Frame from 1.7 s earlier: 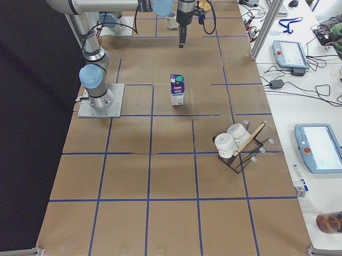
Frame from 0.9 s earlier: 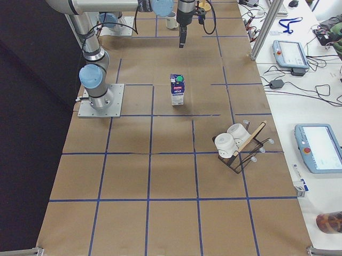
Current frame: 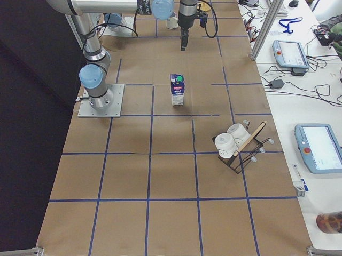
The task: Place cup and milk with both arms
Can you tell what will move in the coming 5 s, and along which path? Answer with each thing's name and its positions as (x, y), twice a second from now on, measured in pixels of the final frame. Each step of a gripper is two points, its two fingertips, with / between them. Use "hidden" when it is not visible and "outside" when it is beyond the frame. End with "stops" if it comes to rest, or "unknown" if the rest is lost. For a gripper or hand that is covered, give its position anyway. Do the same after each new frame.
white mug: (172, 21) (172, 21) (172, 21) (172, 21) (172, 21) (177, 20) (187, 24) (201, 32) (207, 41) (211, 47) (211, 48)
robot's left gripper: outside/(172, 1) outside/(171, 5) (175, 5)/(172, 11) (175, 8)/(172, 14) (174, 13)/(172, 16) (175, 14)/(175, 14) (185, 13)/(185, 13) (201, 25)/(201, 25) (210, 36)/(210, 37) (210, 40)/(210, 41) (210, 41)/(210, 41)

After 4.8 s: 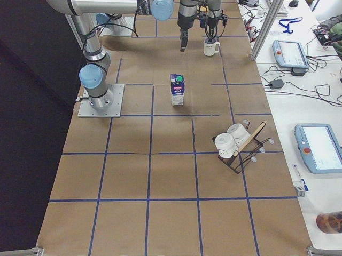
robot's left gripper: (210, 41)/(210, 41) (209, 41)/(209, 41) (208, 37)/(208, 41) (202, 16)/(201, 23) outside/(182, 3) outside outside outside outside outside outside
robot's right gripper: (182, 40)/(182, 51) (182, 40)/(182, 51) (182, 40)/(182, 51) (182, 41)/(182, 52) (180, 53)/(181, 64) (179, 66)/(181, 78) (178, 67)/(181, 80) (178, 72)/(180, 85) (178, 76)/(179, 88) (179, 78)/(180, 89) (181, 80)/(181, 86)

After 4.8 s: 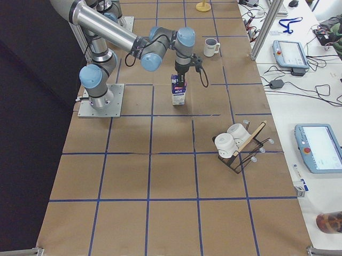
blue and white milk carton: (178, 90) (187, 81) (195, 72) (204, 61) (214, 48) (214, 49) stops
robot's right gripper: (179, 81)/(180, 87) (184, 77)/(185, 83) (192, 67)/(193, 74) (207, 50)/(208, 55) (216, 38)/(216, 43) (217, 40)/(217, 45) (216, 41)/(216, 45) (217, 36)/(218, 45) (215, 30)/(217, 38) (202, 29)/(205, 38) (186, 36)/(187, 46)

